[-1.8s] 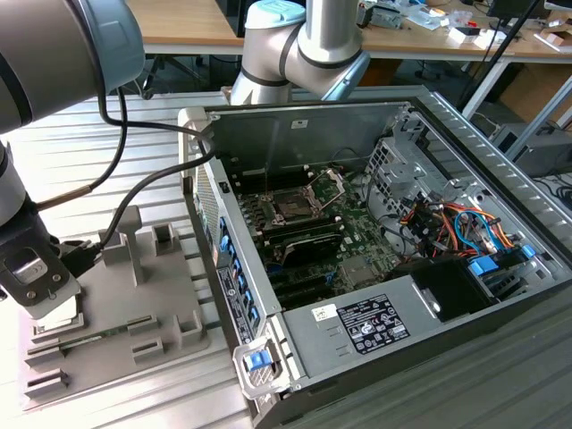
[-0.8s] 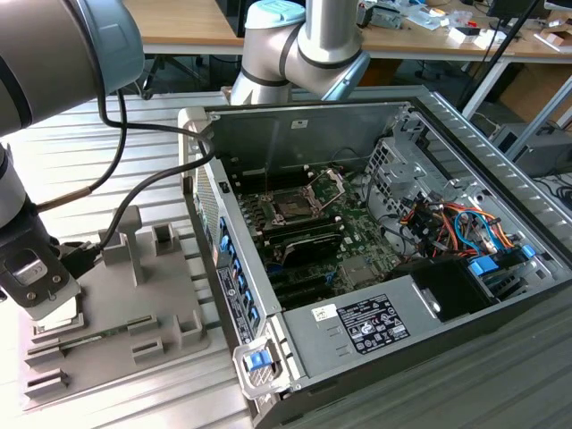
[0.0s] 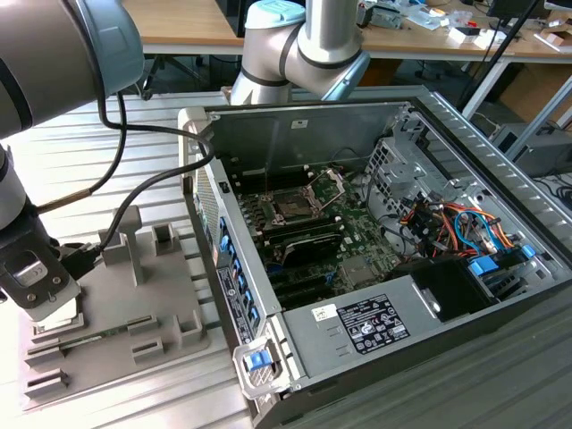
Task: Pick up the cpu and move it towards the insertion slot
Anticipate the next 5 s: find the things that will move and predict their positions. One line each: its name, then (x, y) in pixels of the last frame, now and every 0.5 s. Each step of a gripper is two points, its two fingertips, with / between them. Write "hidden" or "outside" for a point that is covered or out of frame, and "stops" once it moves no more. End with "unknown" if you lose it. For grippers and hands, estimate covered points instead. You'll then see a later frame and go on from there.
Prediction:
gripper: (63, 317)/(62, 317) (63, 318)/(63, 318) (64, 318)/(63, 318) (64, 318)/(63, 319) (69, 317)/(58, 320) (80, 313)/(46, 323) (85, 311)/(40, 324) stops

